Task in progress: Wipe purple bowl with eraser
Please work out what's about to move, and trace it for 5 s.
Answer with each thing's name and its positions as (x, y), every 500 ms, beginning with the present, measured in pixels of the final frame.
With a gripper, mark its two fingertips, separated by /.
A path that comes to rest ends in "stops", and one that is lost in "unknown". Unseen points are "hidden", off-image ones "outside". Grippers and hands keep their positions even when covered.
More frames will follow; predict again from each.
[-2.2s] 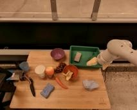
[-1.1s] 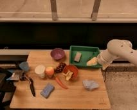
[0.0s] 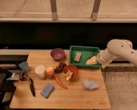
robot's right gripper: (89, 63)/(103, 67) (84, 54)/(98, 55) (76, 51)/(88, 52) (77, 51)/(89, 52) (74, 53)/(86, 54) (74, 55)/(85, 57) (75, 56)/(86, 58) (75, 57)/(86, 60) (74, 58)/(85, 61) (77, 59)/(83, 61) (79, 60)/(79, 60)

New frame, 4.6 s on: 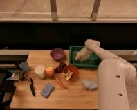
gray rectangular eraser: (78, 57) (77, 55) (76, 52) (76, 51) (66, 51) (63, 52) (61, 53) (61, 54) (59, 52) (56, 50) (56, 50)
robot's right gripper: (77, 59)/(82, 61) (78, 60)/(78, 60) (78, 55)/(79, 55) (78, 54)/(79, 54) (69, 55)/(70, 55) (65, 56)/(65, 56) (65, 56)/(66, 56) (64, 58)/(65, 58) (64, 56)/(65, 56) (61, 52)/(61, 52) (57, 53)/(58, 53)

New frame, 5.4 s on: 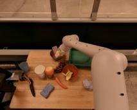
gray rectangular eraser: (57, 52) (56, 51) (55, 50) (54, 49) (55, 49) (55, 49) (55, 49) (59, 50) (58, 49) (56, 50) (56, 51)
robot's right gripper: (60, 55)/(60, 55) (60, 51)/(61, 51) (60, 51)/(60, 51) (57, 52)/(58, 52) (62, 54)/(62, 53) (60, 52)/(61, 52) (58, 53)/(58, 53) (62, 55)/(62, 55) (61, 53)/(62, 52) (57, 53)/(58, 53) (62, 54)/(63, 54)

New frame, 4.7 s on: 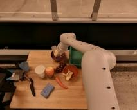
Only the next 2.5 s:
gray rectangular eraser: (56, 51) (55, 51) (55, 51) (56, 51) (61, 50) (58, 48)
robot's right gripper: (59, 54)/(59, 54) (63, 53)/(64, 52) (60, 52)/(60, 52) (59, 55)/(59, 55) (65, 54)/(65, 54) (61, 51)/(62, 51)

